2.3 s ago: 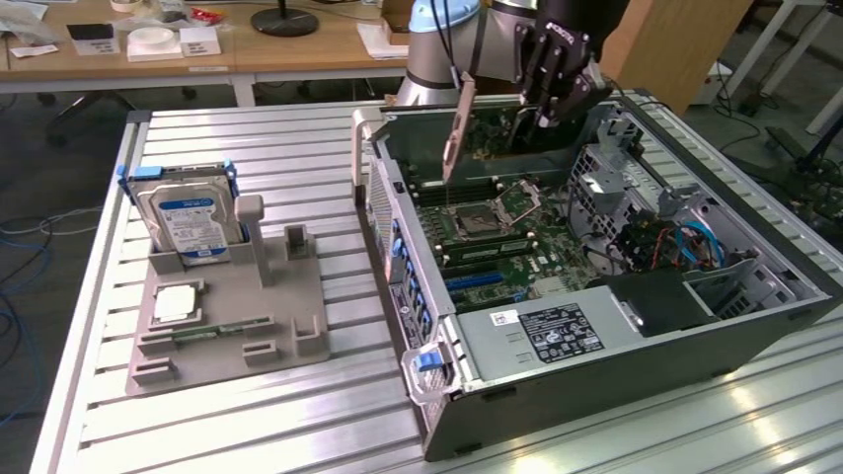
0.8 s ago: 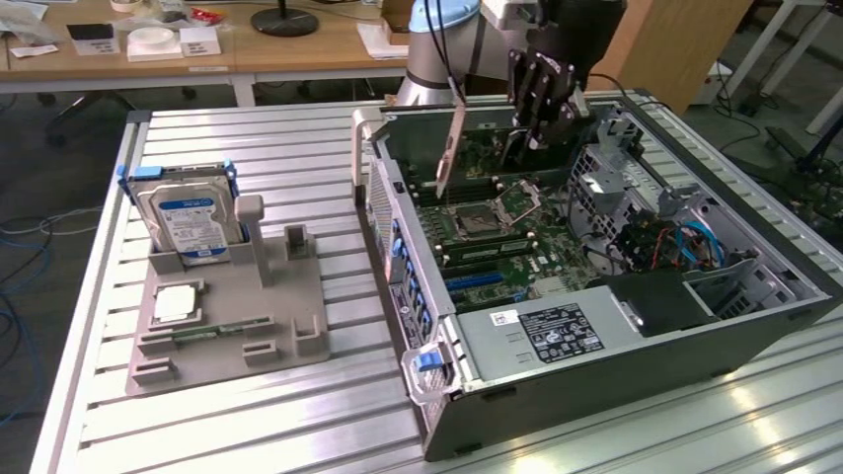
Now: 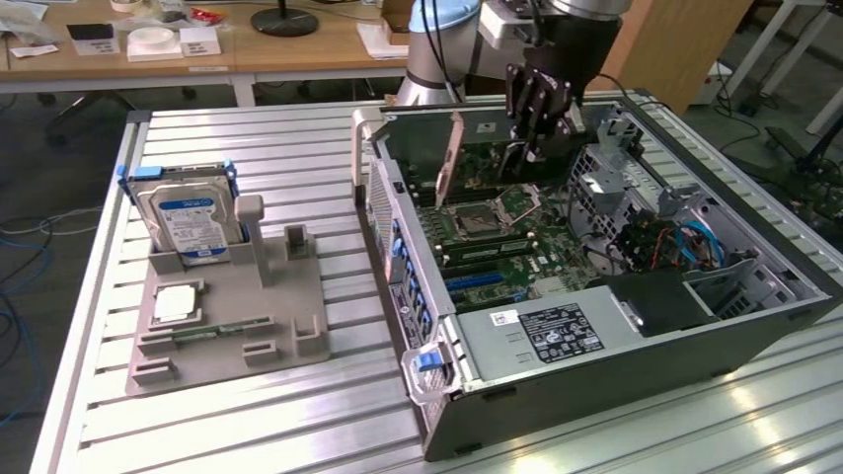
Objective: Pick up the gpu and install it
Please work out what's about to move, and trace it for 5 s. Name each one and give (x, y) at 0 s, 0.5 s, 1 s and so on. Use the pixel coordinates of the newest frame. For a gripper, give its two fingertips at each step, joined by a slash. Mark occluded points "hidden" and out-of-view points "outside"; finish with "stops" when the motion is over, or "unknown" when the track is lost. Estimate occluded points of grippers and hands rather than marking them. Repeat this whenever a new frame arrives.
graphics card with metal bracket: (503, 162) (503, 165) (502, 169) (502, 170) (502, 170) (503, 172) (504, 175) (505, 179) (504, 183) (502, 188) (500, 193)
gripper: (515, 163)/(522, 173) (513, 168)/(519, 179) (511, 171)/(518, 182) (511, 171)/(518, 182) (511, 171)/(518, 182) (512, 173)/(519, 184) (515, 175)/(522, 185) (518, 177)/(525, 188) (516, 183)/(522, 193) (512, 188)/(518, 199) (509, 193)/(515, 203)

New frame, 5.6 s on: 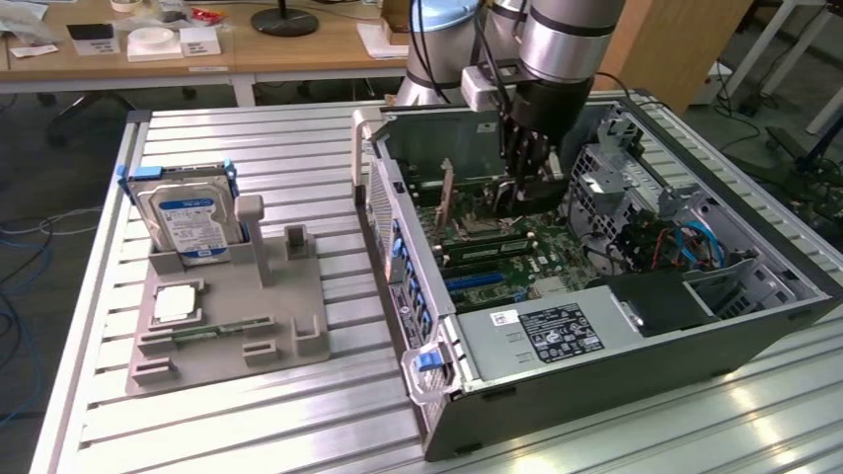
graphics card with metal bracket: (498, 199) (495, 203) (494, 208) (494, 213) (494, 216) (494, 218) (494, 220) (493, 223) (492, 226) stops
gripper: (510, 198)/(515, 209) (505, 202)/(511, 212) (505, 208)/(510, 218) (505, 214)/(511, 225) (504, 217)/(510, 227) (505, 220)/(511, 231) (505, 222)/(511, 233) (505, 224)/(511, 235) (504, 227)/(509, 239) stops

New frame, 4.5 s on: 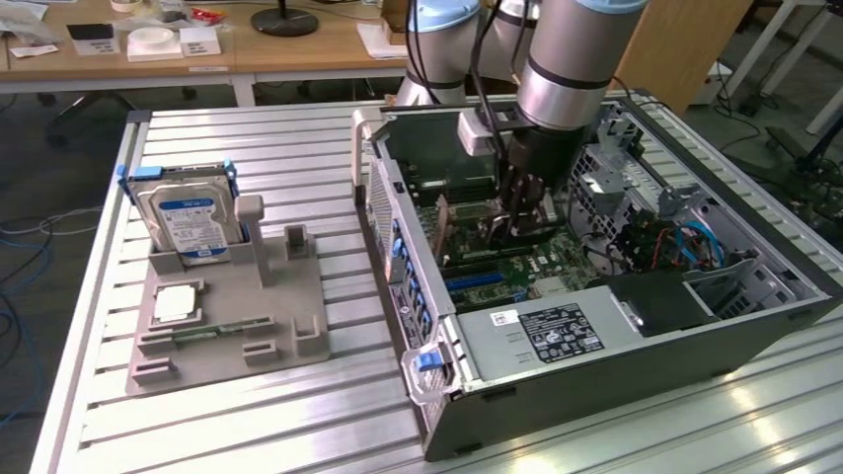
graphics card with metal bracket: (491, 229) (491, 232) (489, 236) (487, 238) (485, 241) (482, 245) (480, 249) (477, 253) (474, 256) stops
gripper: (503, 231)/(509, 242) (502, 234)/(507, 245) (499, 236)/(505, 247) (499, 239)/(505, 250) (497, 241)/(502, 252) (495, 245)/(500, 257) (492, 249)/(497, 260) (489, 253)/(494, 264) (486, 255)/(491, 267) stops

